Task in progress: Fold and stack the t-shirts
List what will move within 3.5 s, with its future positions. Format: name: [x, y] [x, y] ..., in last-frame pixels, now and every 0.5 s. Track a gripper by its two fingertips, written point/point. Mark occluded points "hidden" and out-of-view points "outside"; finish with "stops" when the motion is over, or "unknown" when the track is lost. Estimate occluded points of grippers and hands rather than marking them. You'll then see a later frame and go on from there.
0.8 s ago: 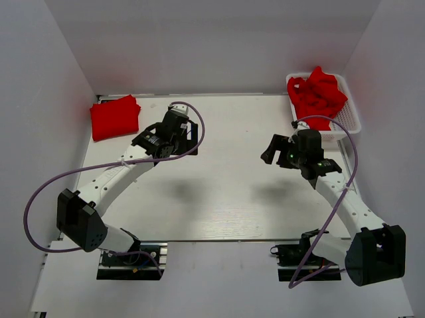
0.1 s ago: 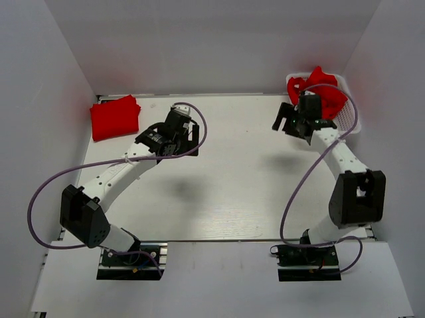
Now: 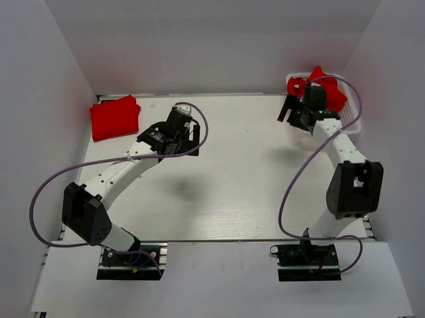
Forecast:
crumpled red t-shirt: [322, 92] [321, 92] [320, 92] [313, 72] [303, 42] [240, 130] [224, 164] [224, 165]
robot's left gripper: [172, 147]/[194, 149] [180, 141]/[202, 144] [187, 135]/[208, 139] [189, 133]/[210, 137] [181, 130]/[204, 133] [157, 148]/[181, 145] [157, 162]/[180, 158] [172, 159]/[193, 154]
robot's right gripper: [280, 119]/[299, 125] [317, 94]/[336, 99] [327, 93]/[328, 93] [334, 76]/[334, 76] [330, 30]/[330, 30] [232, 126]/[233, 125] [230, 160]/[242, 153] [246, 151]/[264, 152]

